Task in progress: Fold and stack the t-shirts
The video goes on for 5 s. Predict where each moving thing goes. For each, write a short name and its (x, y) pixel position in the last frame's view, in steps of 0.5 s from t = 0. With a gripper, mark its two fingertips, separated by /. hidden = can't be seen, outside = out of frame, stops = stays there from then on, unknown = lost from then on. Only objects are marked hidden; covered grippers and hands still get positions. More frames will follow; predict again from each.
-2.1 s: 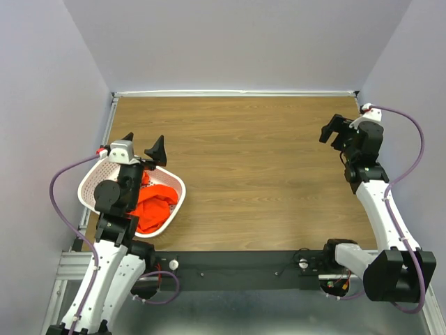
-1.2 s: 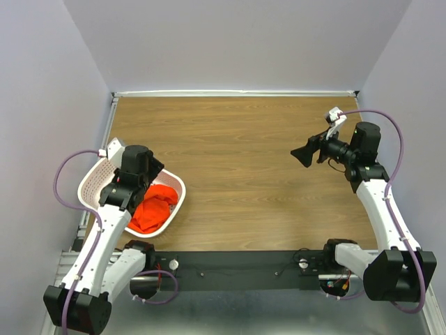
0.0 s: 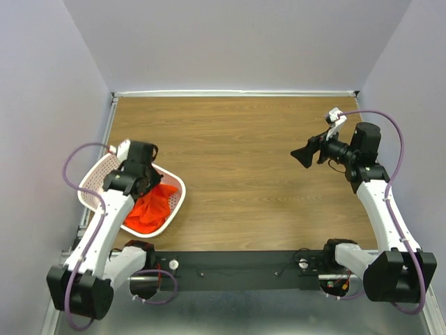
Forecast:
orange t-shirt: (148, 205) (180, 126) (248, 145) (235, 143) (240, 149) (243, 151) stops
white perforated basket: (132, 194) (132, 194) (132, 194) (132, 194) (132, 194) (132, 194) (132, 194) (133, 178) (134, 155) (135, 131) (132, 120)
robot's left gripper: (156, 179)/(156, 179) (161, 57)/(161, 57) (233, 54)/(233, 54) (253, 75)/(253, 75) (234, 95)/(253, 103) (177, 126)/(201, 131) (173, 141)/(197, 144) (152, 175)/(168, 161) (163, 170)/(167, 168) (164, 138)/(164, 138) (160, 121)/(160, 121)
robot's right gripper: (292, 152)/(308, 141) (292, 152)/(308, 141) (295, 150)/(312, 139) (295, 150)/(313, 139) (295, 150)/(312, 139) (289, 160)/(303, 147) (285, 170)/(295, 156) (286, 169)/(296, 155) (286, 169)/(297, 154) stops

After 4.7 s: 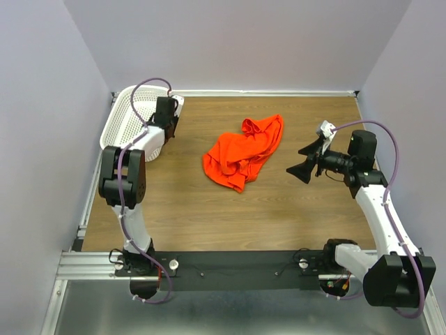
orange t-shirt: (243, 151) (243, 151) (243, 151) (243, 151) (243, 152) (247, 156) (249, 158) (242, 135) (241, 108) (253, 111) (250, 110)
white perforated basket: (136, 124) (130, 119) (125, 122) stops
robot's left gripper: (164, 129)/(164, 129) (155, 121)/(156, 122) (146, 96)/(170, 97) (170, 145)/(188, 149) (174, 145)/(191, 149) (203, 158)/(218, 160) (226, 167)/(238, 169) (233, 119)/(233, 119) (194, 39)/(194, 39) (169, 49)/(169, 49) (178, 51)/(178, 51)
robot's right gripper: (287, 168)/(298, 152) (288, 168)/(298, 152) (285, 170)/(294, 155) (254, 160)/(266, 156) (263, 157)/(263, 157) (282, 154)/(282, 154) (281, 157)/(281, 157) (286, 143)/(286, 143) (317, 107)/(317, 107) (353, 83)/(353, 83) (350, 85)/(350, 85)

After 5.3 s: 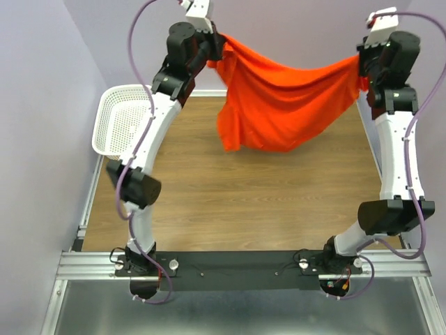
orange t-shirt: (282, 98) (267, 122) (254, 156) (255, 162) (255, 162) (255, 162) (255, 162) (255, 162) (252, 165) (250, 167) (249, 170)
robot's left gripper: (224, 35)/(224, 35) (204, 85)/(209, 87) (178, 131)/(198, 134) (228, 150)/(242, 153) (250, 128)/(264, 127) (250, 133)/(260, 132) (254, 134)/(256, 134) (253, 136)/(253, 136) (236, 155)/(236, 155) (208, 197)/(208, 197) (194, 212)/(194, 212)
robot's right gripper: (366, 53)/(366, 53) (323, 126)/(323, 126) (296, 184)/(303, 161) (285, 153)/(296, 149) stops

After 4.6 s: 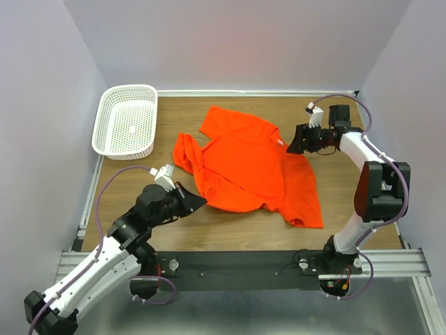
orange t-shirt: (249, 167) (249, 170) (248, 172) (248, 173) (253, 174) (288, 172) (288, 173) (287, 174) (287, 174) (287, 174) (283, 175)
robot's left gripper: (206, 201)/(206, 201) (193, 213)/(193, 213) (193, 217)/(193, 217) (194, 216)/(194, 216) (197, 215)/(197, 215) (201, 216)/(201, 216) (195, 209)/(208, 206) (234, 163)/(241, 163) (255, 143)/(263, 144) (256, 149)/(256, 149) (214, 157)/(214, 157)
robot's right gripper: (287, 151)/(298, 148) (285, 150)/(296, 147) (270, 143)/(280, 142) (263, 134)/(269, 134) (278, 137)/(278, 137) (331, 136)/(331, 136) (329, 141)/(329, 141) (325, 143)/(325, 143) stops

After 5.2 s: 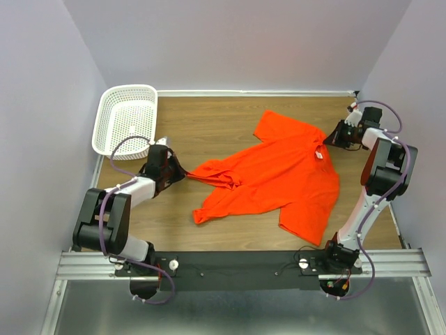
robot's left gripper: (187, 172)/(187, 172) (189, 136)/(189, 136) (184, 134)/(193, 131) (202, 147)/(210, 144) (193, 148)/(201, 143) (192, 149)/(199, 146) (191, 143)/(191, 143) (184, 130)/(184, 130) (185, 112)/(185, 112) (196, 127)/(196, 127) (191, 145)/(191, 145)
robot's right gripper: (324, 142)/(324, 142) (328, 142)/(328, 142) (333, 142)/(333, 142) (332, 142)/(332, 142) (332, 141)/(332, 141) (331, 141)/(331, 141) (331, 141)/(331, 141) (333, 141)/(333, 141) (341, 142)/(341, 142) (334, 157)/(334, 157) (335, 178)/(349, 174)

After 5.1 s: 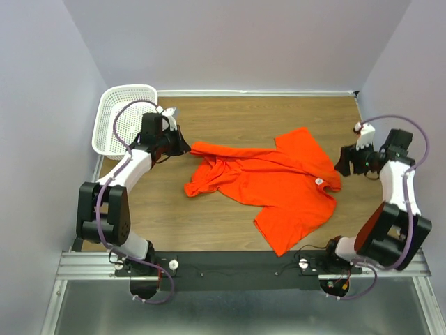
orange t-shirt: (277, 184) (277, 184) (277, 184) (277, 184) (275, 184) (271, 113) (270, 110) (277, 139) (269, 154) (264, 140) (268, 116)
robot's left gripper: (190, 148)/(190, 148) (189, 149)/(189, 149) (188, 149)/(188, 149) (188, 149)/(188, 149) (187, 145)/(187, 145) (158, 69)/(158, 69) (108, 55)/(108, 55) (125, 63)/(125, 63) (184, 114)/(184, 114) (152, 69)/(152, 69) (66, 101)/(66, 101)
robot's right gripper: (335, 166)/(350, 161) (302, 132)/(310, 131) (300, 129)/(306, 130) (300, 129)/(302, 130) (304, 141)/(304, 141) (375, 32)/(375, 32) outside (439, 19)/(439, 19) (335, 106)/(335, 106) (380, 41)/(380, 41) outside

